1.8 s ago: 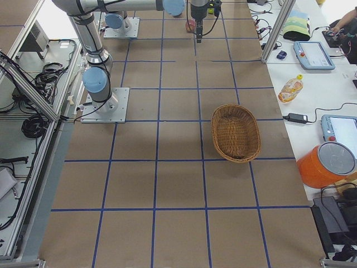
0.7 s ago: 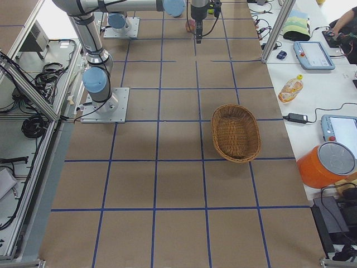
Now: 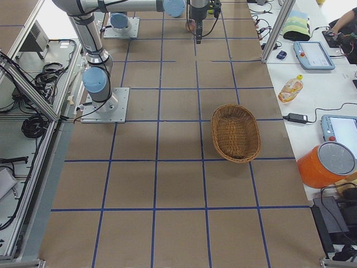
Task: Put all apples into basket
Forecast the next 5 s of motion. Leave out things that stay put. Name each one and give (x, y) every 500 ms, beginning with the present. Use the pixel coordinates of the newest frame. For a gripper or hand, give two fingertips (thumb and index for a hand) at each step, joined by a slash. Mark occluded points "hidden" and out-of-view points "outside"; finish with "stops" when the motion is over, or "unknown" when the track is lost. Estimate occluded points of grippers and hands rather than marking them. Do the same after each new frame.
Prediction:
red-yellow apple: (191, 26) (191, 26) (191, 30) (191, 35) (191, 43) (191, 51) (192, 59) stops
robot's left gripper: (191, 16)/(190, 22) (190, 21)/(189, 27) (192, 21)/(192, 25) (191, 30)/(191, 35) (190, 48)/(191, 53) (194, 54)/(195, 59) (202, 38)/(205, 42) (201, 12)/(202, 19) (191, 1)/(191, 8) (179, 5)/(180, 12) (176, 8)/(177, 14)
robot's right gripper: (198, 31)/(199, 43) (198, 31)/(199, 43) (198, 31)/(198, 43) (197, 31)/(198, 43) (197, 32)/(197, 43) (197, 31)/(197, 43) (196, 32)/(196, 44) (196, 33)/(196, 43) (194, 40)/(195, 50) (192, 52)/(193, 62) (192, 54)/(193, 64)

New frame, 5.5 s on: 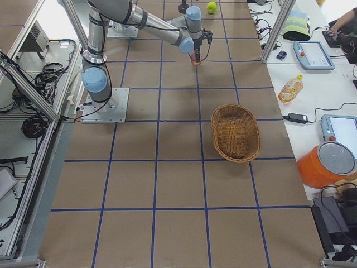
red-yellow apple: (196, 59) (214, 68) (221, 86) (225, 105) (226, 114) (226, 121) (226, 128) stops
dark red apple: (184, 8) (195, 15) (197, 34) (197, 56) (198, 61) (199, 64) (201, 67) (202, 68) (202, 67) (210, 78) (220, 93)
robot's left gripper: (183, 7)/(183, 12) (197, 18)/(195, 22) (198, 40)/(198, 44) (195, 55)/(197, 60) (199, 46)/(203, 50) (206, 13)/(210, 18) outside outside outside/(210, 1) (214, 1)/(211, 6) (214, 4)/(212, 8)
robot's right gripper: (198, 54)/(198, 61) (217, 60)/(217, 68) (224, 95)/(224, 104) (228, 103)/(228, 113) (231, 98)/(233, 112) (226, 76)/(228, 89) (212, 53)/(212, 64) (204, 58)/(204, 68) (202, 61)/(202, 71) (216, 60)/(216, 69) (232, 78)/(234, 89)

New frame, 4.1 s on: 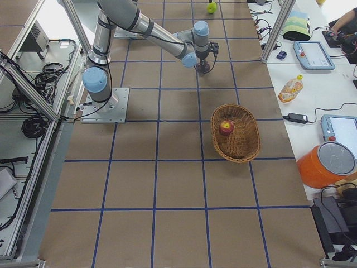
dark red apple: (202, 67) (213, 82) (223, 97) (230, 110) (225, 115) stops
green apple: (211, 8) (214, 7) (217, 5) (220, 8) (222, 29) (215, 43) (209, 56) (208, 59) (208, 59) (208, 59) (216, 66)
robot's left gripper: outside/(210, 2) (214, 3)/(211, 7) (215, 3)/(212, 7) (223, 3)/(222, 8) (224, 26)/(223, 31) (213, 47)/(212, 52) (209, 49)/(209, 56) (215, 19)/(215, 25) outside outside outside
robot's right gripper: (203, 61)/(203, 71) (221, 62)/(221, 72) (233, 84)/(235, 95) (230, 104)/(233, 115) (226, 100)/(229, 114) (215, 70)/(220, 83) (210, 58)/(212, 69) (209, 55)/(212, 66) (208, 50)/(210, 61) (206, 51)/(207, 62) (211, 51)/(212, 59)

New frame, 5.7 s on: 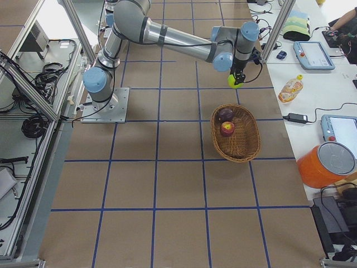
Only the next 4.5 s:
green apple: (235, 81) (241, 110) (242, 130) (239, 143) stops
green striped hat: (296, 26) (296, 26) (296, 26) (296, 26) (296, 26) (305, 19) (316, 9) (325, 1) hidden hidden
human hand: (331, 32)/(327, 32) (331, 31)/(327, 31) (332, 31)/(328, 30) (334, 30)/(330, 28) (320, 14)/(315, 10) outside outside outside outside outside
robot's right gripper: (232, 75)/(236, 84) (240, 106)/(247, 115) (235, 128)/(243, 138) (231, 127)/(240, 140) (230, 95)/(238, 109) (219, 51)/(221, 64) (208, 36)/(206, 48) (198, 29)/(198, 42) (198, 31)/(197, 43) (201, 32)/(202, 43)

